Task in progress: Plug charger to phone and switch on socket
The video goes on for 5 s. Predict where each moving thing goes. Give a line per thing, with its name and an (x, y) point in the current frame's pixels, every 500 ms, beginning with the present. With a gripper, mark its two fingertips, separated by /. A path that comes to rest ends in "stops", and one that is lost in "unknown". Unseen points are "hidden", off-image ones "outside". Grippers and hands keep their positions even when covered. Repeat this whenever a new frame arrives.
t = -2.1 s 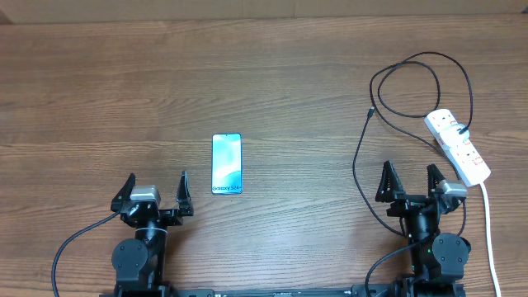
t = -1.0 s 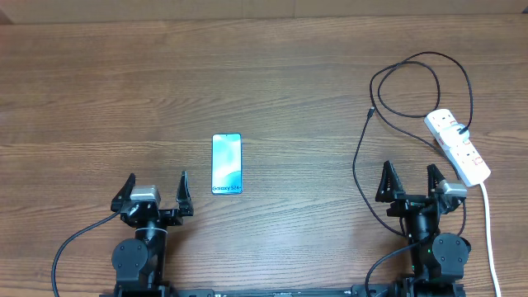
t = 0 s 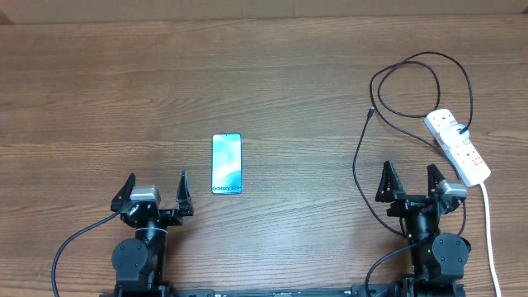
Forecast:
robot's left gripper: (133, 176)/(178, 173) (131, 176)/(176, 173) (135, 178)/(181, 176) (121, 168)/(174, 170) (136, 139)/(185, 135) (187, 143)/(232, 141) (201, 153)/(241, 152) (202, 161)/(240, 159) (204, 164)/(240, 162) stops

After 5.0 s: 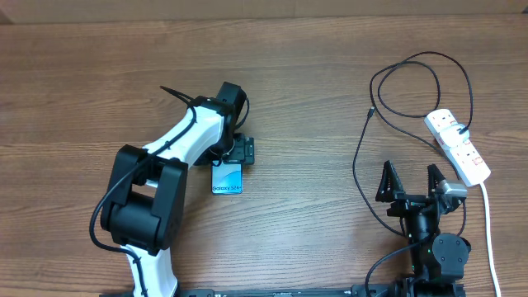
blue-screen Galaxy phone: (227, 163) (223, 165) (222, 166) (221, 167) (219, 167) (228, 175) (230, 169) (245, 166) (256, 152) (244, 134) (235, 127)
robot's left gripper: (207, 162)/(243, 160) (196, 165)/(232, 161) (200, 166)/(232, 163) (203, 172)/(231, 168) (206, 173)/(229, 170) (215, 178)/(237, 175) (217, 174)/(240, 170) (231, 171)/(255, 165) (248, 163)/(267, 149) (236, 145)/(250, 126) (227, 138)/(240, 120)

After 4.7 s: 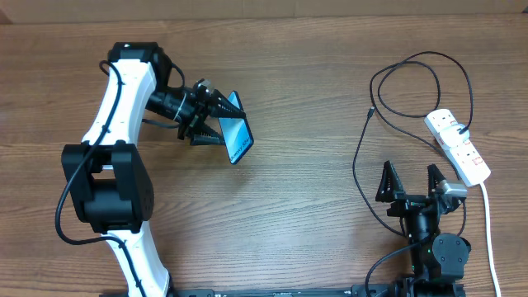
blue-screen Galaxy phone: (235, 128) (235, 127) (238, 126) (251, 122) (264, 120) (268, 126) (274, 137) (287, 129) (289, 120) (291, 120) (294, 119)
robot's left gripper: (227, 139)/(240, 120) (227, 138)/(240, 120) (228, 136)/(241, 119) (244, 131)/(258, 116) (255, 129)/(269, 113) (257, 137)/(272, 119) (265, 149)/(281, 132) (277, 137)/(293, 120) (279, 132)/(294, 113) (280, 130)/(294, 111) (286, 131)/(301, 113)
robot's right gripper: (389, 163)/(430, 166) (389, 163)/(430, 166) (390, 162)/(431, 164) (346, 192)/(359, 182) (340, 200)/(355, 187) (361, 181)/(393, 172) (354, 197)/(381, 197) (354, 171)/(381, 171) (299, 156)/(328, 148) (280, 131)/(310, 125) (282, 128)/(301, 125)

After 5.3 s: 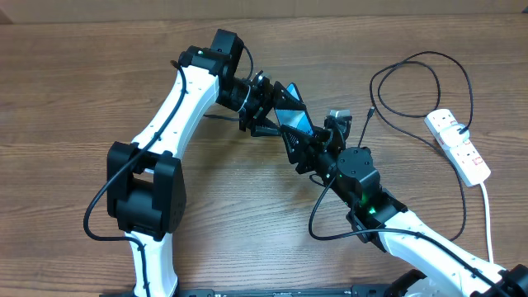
blue-screen Galaxy phone: (295, 119) (297, 119) (298, 117) (298, 118) (295, 124) (281, 144) (271, 157) (271, 157) (272, 157) (269, 159) (263, 161)
robot's left gripper: (285, 130)/(300, 112) (287, 130)/(303, 113) (286, 129)/(302, 112) (291, 130)/(305, 114) (251, 123)/(273, 97) (158, 126)/(197, 101) (111, 217)/(152, 179) (166, 223)/(191, 182) (219, 187)/(226, 156) (252, 180)/(263, 149) (260, 159)/(264, 143)
robot's right gripper: (284, 128)/(298, 126) (289, 131)/(297, 130) (295, 131)/(298, 131) (298, 132)/(298, 132) (305, 141)/(305, 141) (288, 157)/(288, 157) (285, 166)/(285, 166) (285, 167)/(285, 167) (286, 163)/(286, 163) (278, 170)/(278, 171) (275, 168)/(275, 168)

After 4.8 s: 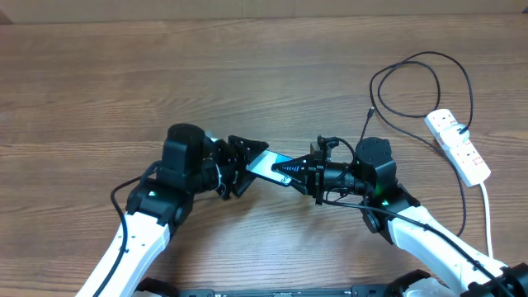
blue-screen Galaxy phone: (263, 163) (264, 155) (264, 154) (263, 152) (254, 152) (254, 161) (254, 166) (252, 165) (249, 162) stops
robot's left gripper: (257, 169)/(264, 147) (261, 153)/(262, 147) (262, 148)/(262, 148) (261, 147)/(261, 147) (237, 143)/(237, 143) (253, 156)/(253, 155) (256, 161)/(256, 161) (252, 159)/(252, 158) (250, 155)/(250, 155) stops
robot's right gripper: (274, 170)/(274, 170) (275, 164)/(275, 164) (275, 162)/(275, 162) (275, 158)/(275, 168) (274, 151)/(279, 181) (300, 158)/(326, 173) (356, 129)/(389, 151) (351, 116)/(383, 131) (358, 117)/(385, 129) (357, 113)/(378, 121) (362, 116)/(364, 117)

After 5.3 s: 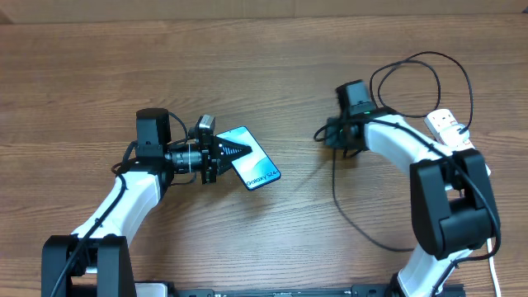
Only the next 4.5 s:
blue-screen Galaxy phone: (248, 158) (248, 160) (248, 160) (248, 160) (248, 160) (248, 160) (248, 160) (248, 160) (248, 156) (248, 145)
robot's left gripper: (249, 152)/(249, 152) (249, 154)/(249, 153) (249, 154)/(249, 154) (249, 154)/(249, 154) (249, 154)/(249, 154) (249, 154)/(249, 154) (249, 154)/(249, 154) (249, 154)/(249, 154) (249, 154)/(249, 154) (250, 139)/(250, 139)
robot's right gripper: (336, 140)/(337, 140) (304, 164)/(327, 163) (316, 173)/(334, 173) (320, 170)/(320, 170) (316, 171)/(316, 171) (336, 166)/(336, 166) (330, 162)/(342, 163) (335, 164)/(335, 164) (331, 176)/(331, 176) (315, 176)/(315, 176)

